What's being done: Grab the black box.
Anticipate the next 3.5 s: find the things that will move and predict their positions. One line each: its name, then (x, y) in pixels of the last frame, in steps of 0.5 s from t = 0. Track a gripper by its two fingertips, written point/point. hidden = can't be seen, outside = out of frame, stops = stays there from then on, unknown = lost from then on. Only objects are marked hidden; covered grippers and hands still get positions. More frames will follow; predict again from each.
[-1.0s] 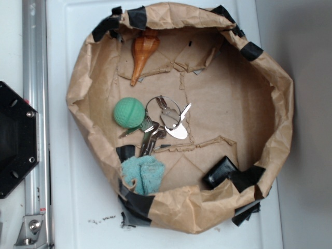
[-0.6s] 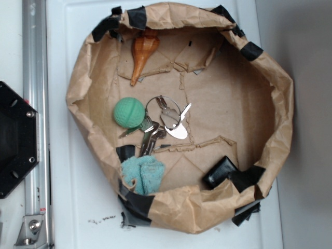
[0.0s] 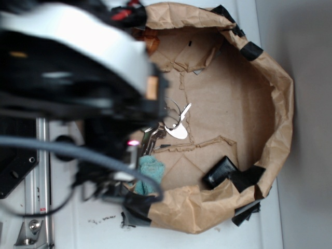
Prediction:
brown paper bag with black tape: (181, 117) (181, 117) (181, 117) (181, 117) (182, 119) (182, 120) (184, 121) (185, 122)
black robot gripper: (127, 73)/(117, 127) (155, 70)/(149, 125) (174, 73)/(166, 127) (195, 83)/(188, 136) (214, 120)/(204, 167) (220, 143)/(208, 187) (223, 149)/(211, 192) (226, 153)/(215, 195)

